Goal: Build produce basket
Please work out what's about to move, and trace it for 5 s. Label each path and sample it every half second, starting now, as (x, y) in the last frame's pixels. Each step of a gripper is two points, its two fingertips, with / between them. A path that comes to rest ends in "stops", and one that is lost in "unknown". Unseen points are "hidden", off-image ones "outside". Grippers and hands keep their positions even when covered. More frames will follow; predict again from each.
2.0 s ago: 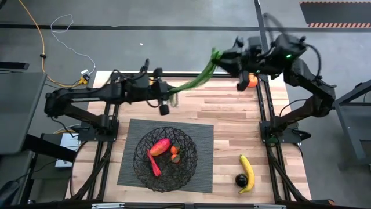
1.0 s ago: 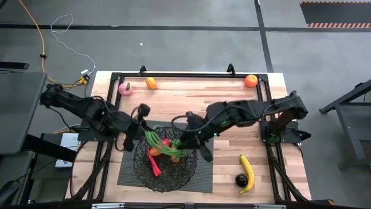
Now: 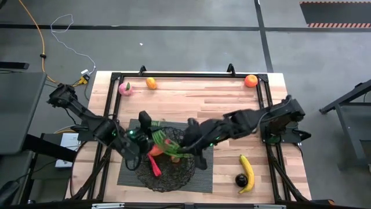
bundle of long green beans: (167, 144) (162, 154) (163, 158) (162, 161) (160, 163) (164, 161) (168, 159) (166, 158) (162, 157) (158, 156) (155, 154)
robot's left gripper: (161, 129)/(161, 129) (160, 144)/(160, 145) (161, 149)/(161, 149) (151, 162)/(151, 162) (134, 170)/(134, 170) (151, 161)/(150, 162) (156, 164)/(156, 164) (163, 157)/(163, 157) (158, 157)/(158, 157) (152, 158)/(152, 158) (152, 153)/(152, 153)
robot's right gripper: (177, 152)/(177, 150) (172, 175)/(171, 173) (175, 182)/(173, 180) (170, 168)/(169, 165) (174, 151)/(174, 150) (177, 146)/(177, 144) (184, 139)/(184, 138) (184, 138)/(185, 137) (181, 136)/(181, 135) (175, 135)/(176, 135) (178, 123)/(179, 122)

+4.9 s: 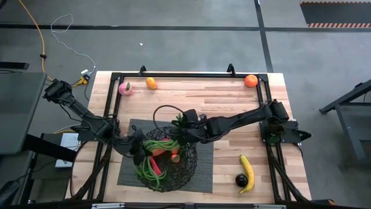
bundle of long green beans: (155, 154) (154, 154) (152, 154) (151, 153) (151, 153) (152, 150) (154, 147) (158, 143) (167, 135) (179, 114) (171, 118)
robot's left gripper: (152, 154)/(152, 154) (153, 150)/(153, 150) (153, 148)/(154, 151) (152, 144)/(155, 150) (152, 137)/(154, 145) (154, 138)/(155, 146) (149, 135)/(150, 143) (149, 134)/(149, 143) (147, 117)/(146, 128) (149, 108)/(148, 120) (148, 103)/(148, 115)
robot's right gripper: (179, 122)/(180, 121) (174, 124)/(174, 124) (174, 124)/(174, 123) (173, 125)/(174, 124) (173, 125)/(174, 125) (174, 126)/(175, 125) (177, 127)/(177, 126) (175, 123)/(175, 121) (176, 111)/(176, 110) (181, 89)/(181, 87) (170, 95)/(170, 93)

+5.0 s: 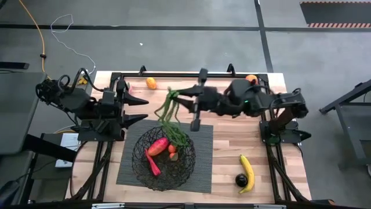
bundle of long green beans: (171, 118) (165, 107) (166, 104) (166, 101) (166, 98) (162, 102) (157, 96) (155, 105) (156, 122) (163, 129) (170, 137)
robot's left gripper: (148, 103)/(148, 115) (140, 105)/(139, 117) (171, 131)/(171, 133) (183, 116)/(183, 116) (183, 103)/(183, 103) (175, 93)/(175, 93) (163, 82)/(163, 82) (159, 90)/(159, 90) (158, 99)/(158, 99) (166, 112)/(166, 112) (172, 123)/(172, 123)
robot's right gripper: (170, 95)/(170, 93) (165, 81)/(165, 80) (168, 75)/(168, 73) (168, 75)/(168, 73) (168, 77)/(168, 76) (172, 93)/(172, 92) (174, 103)/(174, 101) (168, 115)/(168, 113) (164, 141)/(165, 140) (173, 153)/(174, 152) (172, 176)/(172, 175)

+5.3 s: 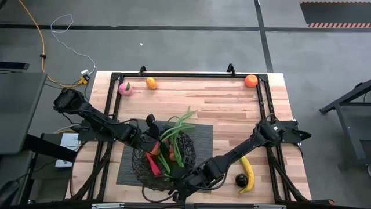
robot's left gripper: (172, 128)/(172, 128) (170, 133)/(170, 133) (168, 133)/(168, 133) (167, 131)/(167, 131) (165, 116)/(165, 116) (158, 113)/(158, 113) (147, 107)/(147, 107) (148, 108)/(148, 108) (148, 108)/(148, 108) (148, 107)/(148, 107) (142, 102)/(142, 102)
robot's right gripper: (171, 181)/(171, 180) (165, 187)/(165, 185) (165, 185)/(165, 183) (165, 184)/(165, 183) (164, 186)/(164, 185) (157, 178)/(158, 177) (153, 173)/(154, 172) (151, 177)/(154, 166) (151, 177)/(152, 164) (137, 163)/(140, 150) (170, 148)/(173, 136)

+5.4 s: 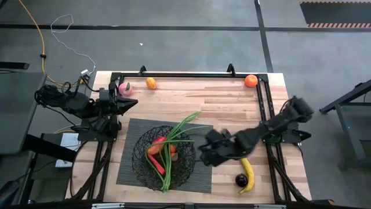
bundle of long green beans: (170, 146) (170, 147) (170, 147) (169, 147) (169, 147) (170, 146) (169, 147) (167, 148) (165, 152) (162, 155) (160, 157)
robot's left gripper: (138, 102)/(138, 102) (141, 102)/(141, 102) (142, 96)/(142, 96) (142, 96)/(142, 96) (142, 96)/(142, 96) (142, 97)/(142, 97) (142, 97)/(142, 97) (140, 94)/(140, 94) (127, 82)/(127, 82) stops
robot's right gripper: (201, 148)/(208, 140) (193, 132)/(196, 136) (192, 120)/(196, 125) (188, 116)/(191, 121) (181, 113)/(185, 118) (183, 114)/(184, 116) (179, 109)/(181, 109) (166, 119)/(166, 119) (150, 132)/(150, 132) (143, 149)/(143, 148) (147, 156)/(144, 151)

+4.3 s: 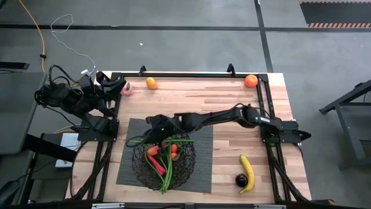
robot's right gripper: (143, 143)/(143, 142) (143, 154)/(143, 152) (152, 154)/(147, 143) (155, 141)/(150, 130) (149, 135)/(147, 125) (144, 141)/(141, 130) (178, 126)/(177, 116) (193, 121)/(197, 117) (194, 119)/(198, 121) (193, 112)/(196, 115) (194, 112)/(195, 113)

